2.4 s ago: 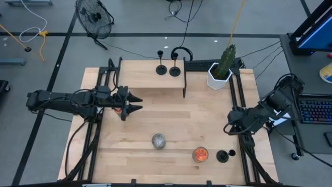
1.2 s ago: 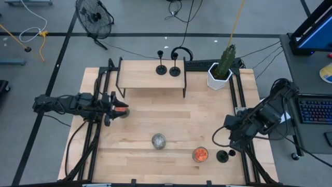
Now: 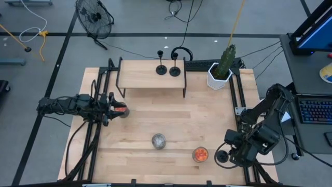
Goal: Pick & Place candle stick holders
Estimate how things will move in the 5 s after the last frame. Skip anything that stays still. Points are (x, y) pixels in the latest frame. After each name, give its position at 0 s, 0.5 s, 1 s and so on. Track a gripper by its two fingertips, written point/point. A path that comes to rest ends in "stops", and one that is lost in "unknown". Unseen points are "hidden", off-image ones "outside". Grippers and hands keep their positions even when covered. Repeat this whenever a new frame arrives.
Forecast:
black candlestick holder: (225, 156) (225, 156) (225, 156) (225, 156) (225, 156) (225, 155) (223, 152) (222, 139) (209, 125) (187, 115) (175, 94)
robot's right gripper: (233, 150)/(235, 143) (233, 150)/(235, 142) (235, 154)/(239, 146) (234, 151)/(239, 143) (230, 154)/(234, 147) (231, 151)/(231, 150) (231, 147)/(231, 147) (231, 134)/(231, 134) (217, 123)/(218, 122) (197, 113)/(197, 113) (187, 88)/(187, 88)

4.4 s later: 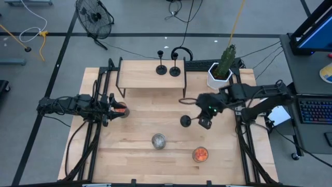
black candlestick holder: (190, 120) (175, 96) (174, 87) (172, 79) (171, 74) (171, 74) (172, 75) (174, 76) (175, 77) (174, 77) (172, 77)
robot's right gripper: (200, 116)/(200, 116) (187, 93)/(187, 93) (184, 77)/(185, 77) (181, 74)/(182, 73) (180, 73)/(180, 72) (180, 73)/(180, 72) (182, 73)/(182, 73) (183, 74)/(183, 74) (180, 72)/(181, 70) (177, 71)/(178, 70) (172, 65)/(173, 63)

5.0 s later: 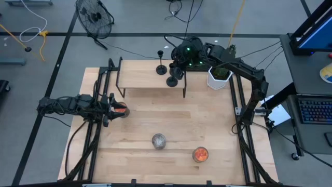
robot's right gripper: (172, 65)/(173, 63) (168, 56)/(170, 54) (176, 85)/(176, 85) (174, 83)/(174, 83) (173, 80)/(173, 80) (171, 79)/(171, 79) (170, 76)/(170, 76) (171, 85)/(171, 85) (174, 84)/(174, 84) (172, 84)/(172, 84) (175, 80)/(175, 80)

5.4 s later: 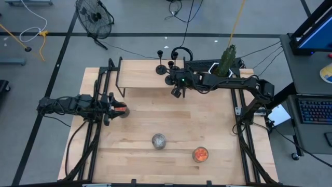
robot's right gripper: (174, 80)/(174, 80) (172, 80)/(172, 80) (170, 79)/(170, 79) (170, 78)/(170, 78) (168, 77)/(168, 77) (169, 80)/(169, 80) (170, 79)/(170, 79) (173, 76)/(173, 76) (170, 73)/(170, 73) (169, 71)/(169, 71) (167, 70)/(167, 70)

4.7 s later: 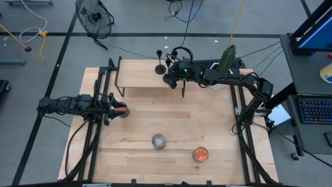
robot's left gripper: (127, 106)/(126, 112) (127, 106)/(126, 112) (127, 106)/(126, 112) (127, 106)/(126, 112) (127, 106)/(126, 112) (125, 103)/(123, 107) (123, 104)/(126, 107) (124, 104)/(128, 108) (129, 103)/(132, 107) (128, 104)/(132, 107) (116, 106)/(123, 108)
robot's right gripper: (168, 71)/(168, 71) (168, 70)/(168, 70) (170, 69)/(170, 69) (177, 71)/(177, 71) (189, 81)/(189, 81) (189, 88)/(189, 88) (193, 88)/(193, 88) (201, 91)/(201, 91) (207, 96)/(207, 96) stops

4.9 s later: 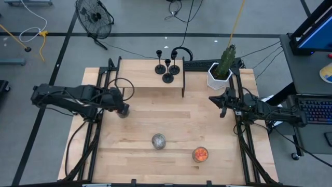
glass jar with orange contents: (122, 110) (122, 110) (122, 110) (122, 110) (122, 110) (124, 110) (127, 105) (134, 86) (132, 75) (130, 64) (129, 62)
robot's left gripper: (120, 106)/(126, 108) (112, 101)/(118, 103) (111, 104)/(117, 105) (112, 107)/(118, 108) (115, 107)/(120, 108) (117, 106)/(117, 106) (121, 105)/(121, 105) (125, 79)/(125, 79) (125, 58)/(125, 58) (121, 55)/(121, 55) (122, 57)/(122, 57)

